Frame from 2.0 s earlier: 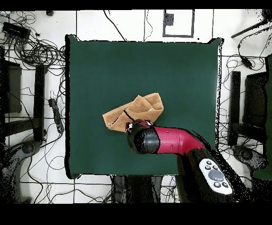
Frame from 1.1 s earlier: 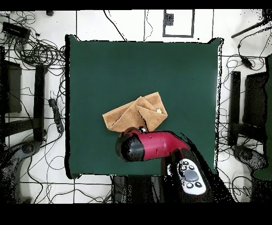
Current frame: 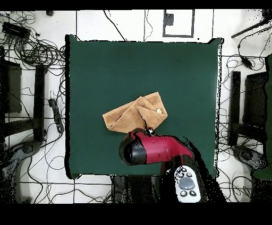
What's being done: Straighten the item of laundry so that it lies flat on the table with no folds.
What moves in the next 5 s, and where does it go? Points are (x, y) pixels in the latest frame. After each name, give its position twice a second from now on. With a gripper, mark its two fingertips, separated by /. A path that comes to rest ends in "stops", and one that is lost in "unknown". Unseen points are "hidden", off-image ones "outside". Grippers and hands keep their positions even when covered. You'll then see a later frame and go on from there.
gripper: (141, 130)/(149, 129) (140, 125)/(149, 124) (137, 122)/(146, 122) (137, 117)/(145, 117) (138, 113)/(146, 113) (138, 110)/(146, 110) (139, 111)/(147, 111) (139, 110)/(146, 111) (142, 110)/(142, 110) (141, 110)/(142, 110) (144, 112)/(144, 112)

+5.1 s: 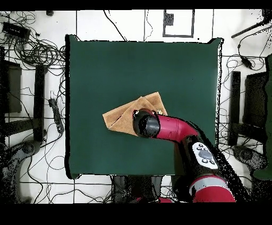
tan towel: (137, 116) (137, 116) (137, 116) (138, 116) (138, 116) (139, 116) (140, 117) (142, 119) (144, 121) stops
gripper: (145, 113)/(145, 113) (143, 115)/(144, 115) (144, 115)/(144, 115) (146, 120)/(146, 120) (149, 124)/(149, 124) (153, 129)/(153, 129) (155, 132)/(155, 132) (158, 133)/(158, 133) (161, 131)/(161, 131) (163, 132)/(163, 132) (162, 136)/(162, 136)

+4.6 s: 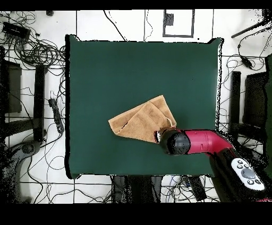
gripper: (163, 133)/(163, 133) (161, 137)/(161, 137) (157, 138)/(157, 138) (151, 140)/(158, 138) (149, 140)/(156, 138) (139, 135)/(146, 132) (130, 126)/(138, 123) (135, 116)/(143, 114) (144, 107)/(152, 104) (150, 98)/(158, 96) (151, 94)/(160, 92)

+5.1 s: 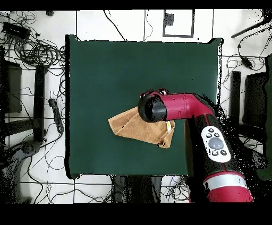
gripper: (151, 94)/(160, 92) (151, 98)/(159, 96) (153, 103)/(162, 102) (150, 110)/(158, 109) (148, 112)/(156, 110) (148, 111)/(155, 109) (147, 110)/(155, 108) (148, 110)/(155, 108) (148, 109)/(154, 108) (150, 108)/(151, 108) (150, 108)/(151, 108)

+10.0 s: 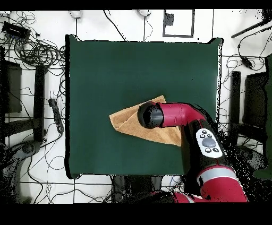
gripper: (152, 108)/(152, 108) (149, 105)/(155, 104) (147, 102)/(155, 101) (146, 102)/(155, 101) (143, 104)/(151, 102) (147, 103)/(147, 103) (147, 103)/(147, 103) (148, 103)/(148, 103) (147, 105)/(147, 105) (146, 113)/(146, 113) (148, 117)/(148, 117)

